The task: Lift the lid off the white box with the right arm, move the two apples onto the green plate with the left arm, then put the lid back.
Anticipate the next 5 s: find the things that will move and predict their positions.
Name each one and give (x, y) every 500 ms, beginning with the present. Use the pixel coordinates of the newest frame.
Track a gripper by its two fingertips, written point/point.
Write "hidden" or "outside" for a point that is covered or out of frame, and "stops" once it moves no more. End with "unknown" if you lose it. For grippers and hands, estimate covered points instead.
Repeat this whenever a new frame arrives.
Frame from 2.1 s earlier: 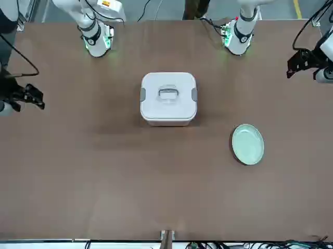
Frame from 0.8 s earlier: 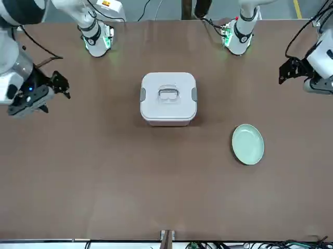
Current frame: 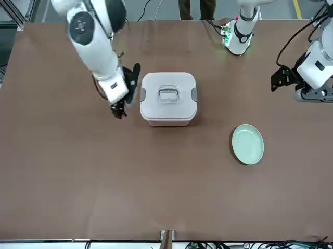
white lid with grey handle: (169, 96) (169, 96) (169, 96) (169, 96) (169, 96) (169, 96) (169, 96) (169, 96) (168, 98) (165, 102) (162, 107)
left gripper: (119, 118)/(125, 115) (152, 103)/(157, 101) (165, 99)/(170, 97) (164, 102)/(169, 99) (162, 103)/(169, 99) (162, 104)/(169, 100) (161, 105)/(168, 100) (161, 105)/(167, 100) (160, 102)/(165, 100) (157, 103)/(162, 101) (153, 103)/(159, 101)
right gripper: (273, 91)/(297, 91) (280, 93)/(304, 93) (291, 96)/(314, 95) (293, 102)/(318, 101) (298, 104)/(322, 102) (299, 99)/(324, 96) (300, 98)/(325, 96) stops

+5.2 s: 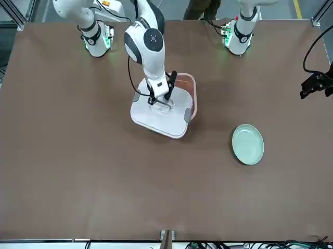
white lid with grey handle: (161, 108) (159, 109) (153, 115) (140, 121) (123, 129) (110, 133) (101, 135) (97, 135) stops
left gripper: (152, 103)/(158, 102) (148, 104)/(155, 102) (140, 108)/(147, 107) (127, 114)/(134, 113) (111, 121)/(116, 120) (97, 125)/(101, 123) (87, 127)/(90, 125) (83, 128)/(87, 125) stops
right gripper: (302, 99)/(327, 96) (302, 98)/(328, 96) (285, 95)/(311, 92) (252, 90)/(274, 85) (207, 82)/(223, 77) (176, 90)/(193, 87) (156, 100)/(174, 97) (152, 102)/(170, 99) (153, 102)/(170, 99) (154, 100)/(168, 98) (154, 97)/(168, 96)

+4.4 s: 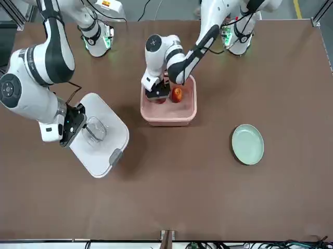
red apple: (161, 95) (161, 95) (161, 95) (161, 95) (161, 95) (161, 95) (162, 93) (163, 89) (233, 128) (246, 137) (258, 147)
right gripper: (153, 100)/(168, 99) (154, 98)/(168, 96) (154, 95)/(168, 94) (154, 96)/(168, 95) (155, 97)/(168, 96) (155, 98)/(167, 96) (156, 95)/(168, 93) (174, 99)/(186, 98) (218, 122)/(229, 124) (241, 135)/(251, 141) (254, 143)/(262, 151)

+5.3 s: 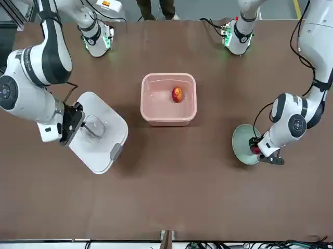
right gripper: (252, 143)/(260, 151) (252, 140)/(260, 152) (237, 134)/(249, 143) (208, 122)/(222, 126) (192, 111)/(206, 114) (176, 100)/(191, 101) (170, 96)/(185, 96) (170, 96)/(185, 96) (170, 96)/(185, 96) (171, 96)/(184, 96) (174, 94)/(187, 93)

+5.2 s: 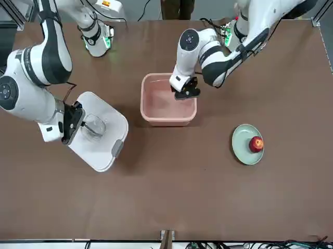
white lid with grey handle: (97, 132) (113, 125) (130, 118) (147, 111) (160, 97) (164, 94) (167, 95) stops
left gripper: (82, 125)/(86, 122) (100, 122)/(104, 119) (117, 118)/(122, 115) (134, 115)/(140, 112) (151, 101)/(157, 97) (157, 96)/(162, 93) (158, 96)/(164, 93) (160, 99)/(165, 95) (162, 96)/(167, 93) (163, 98)/(168, 94) (162, 101)/(168, 96)
right gripper: (176, 92)/(188, 92) (198, 106)/(210, 108) (220, 120)/(231, 124) (242, 134)/(253, 141) (237, 136)/(249, 143) (237, 137)/(249, 144) (245, 141)/(255, 150) (249, 140)/(261, 149) (254, 131)/(270, 136) (267, 112)/(286, 113) (280, 81)/(302, 82)

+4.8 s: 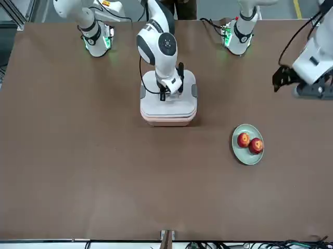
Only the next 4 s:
left gripper: (163, 99)/(168, 95) (162, 103)/(168, 98) (161, 104)/(168, 99) (158, 106)/(165, 102) (146, 112)/(152, 109) (126, 115)/(127, 113) (93, 112)/(84, 112) (60, 110)/(41, 111) (40, 108)/(15, 110)
right gripper: (275, 91)/(297, 91) (285, 69)/(309, 72) (286, 65)/(313, 71) (292, 76)/(318, 81) (291, 89)/(316, 92) (290, 97)/(314, 98) (289, 99)/(313, 99) (288, 101)/(312, 101) (288, 102)/(312, 101)

